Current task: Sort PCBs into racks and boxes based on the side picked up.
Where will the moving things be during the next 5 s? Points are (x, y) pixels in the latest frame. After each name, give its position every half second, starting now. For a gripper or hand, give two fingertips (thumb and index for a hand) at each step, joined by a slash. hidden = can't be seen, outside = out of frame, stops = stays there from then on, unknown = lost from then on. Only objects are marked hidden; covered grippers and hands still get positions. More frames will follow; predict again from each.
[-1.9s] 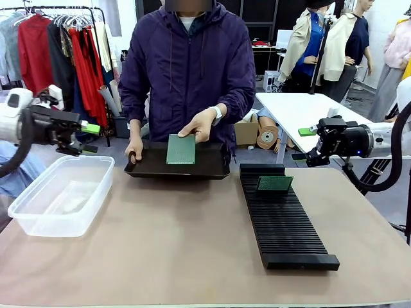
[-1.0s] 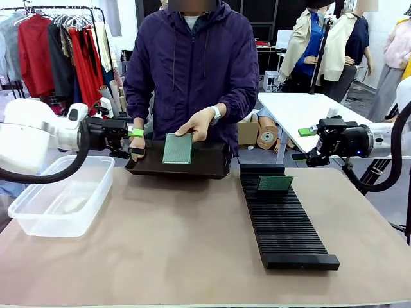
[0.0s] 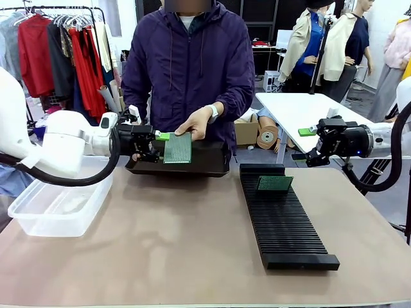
hand on the right: (176, 133)/(185, 138) (175, 133)/(185, 138) (176, 134)/(185, 138) (175, 132)/(185, 136) (175, 132)/(185, 137) (176, 133)/(185, 138) (187, 133)/(190, 138) (209, 142)/(207, 147) (230, 153)/(224, 160) stops
robot's left gripper: (170, 136)/(172, 153) (174, 137)/(177, 152) (179, 142)/(180, 149) (180, 144)/(181, 145) stops

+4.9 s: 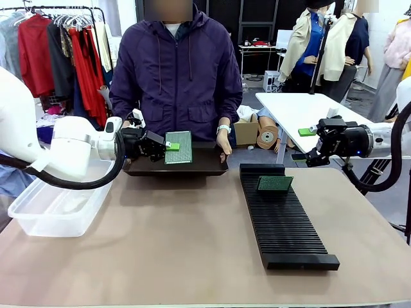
green circuit board: (179, 148) (165, 145) (140, 147) (113, 153) (86, 165) (74, 170) (74, 177) (76, 185) (78, 193) (82, 200) (83, 204)
black tray with handles: (176, 159) (179, 158) (182, 158) stops
hand on the left: (135, 158)/(129, 162) (137, 158)/(132, 161) (141, 156)/(137, 160) (143, 156)/(139, 160) (143, 156)/(138, 160) (142, 157)/(138, 161) (142, 157)/(138, 161) (142, 157)/(138, 161) (143, 157)/(139, 160) stops
hand on the right: (228, 154)/(222, 161) (231, 153)/(225, 160) (235, 155)/(229, 162) (236, 156)/(231, 163) (236, 156)/(230, 163) (235, 157)/(229, 163) (236, 156)/(230, 163) (237, 156)/(231, 163) stops
robot's left gripper: (180, 146)/(180, 146) (171, 141)/(171, 142) (145, 144)/(145, 144) (117, 151)/(117, 151) (90, 165)/(89, 166) (74, 171)/(73, 171) (78, 179)/(77, 179) (84, 191)/(83, 191) (82, 197)/(81, 198) (85, 196)/(81, 197) (84, 183)/(69, 186)

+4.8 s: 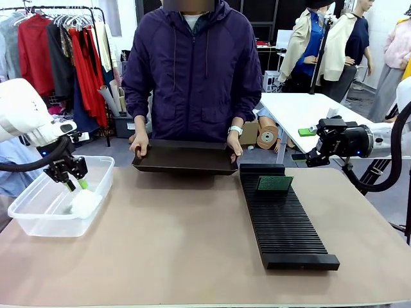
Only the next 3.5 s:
robot's left gripper: (85, 189)/(75, 192) (82, 172)/(60, 175) (81, 166)/(58, 169) (82, 166)/(59, 169) (87, 163)/(65, 167) (93, 139)/(82, 153) (89, 141)/(86, 158) (90, 132)/(89, 152)

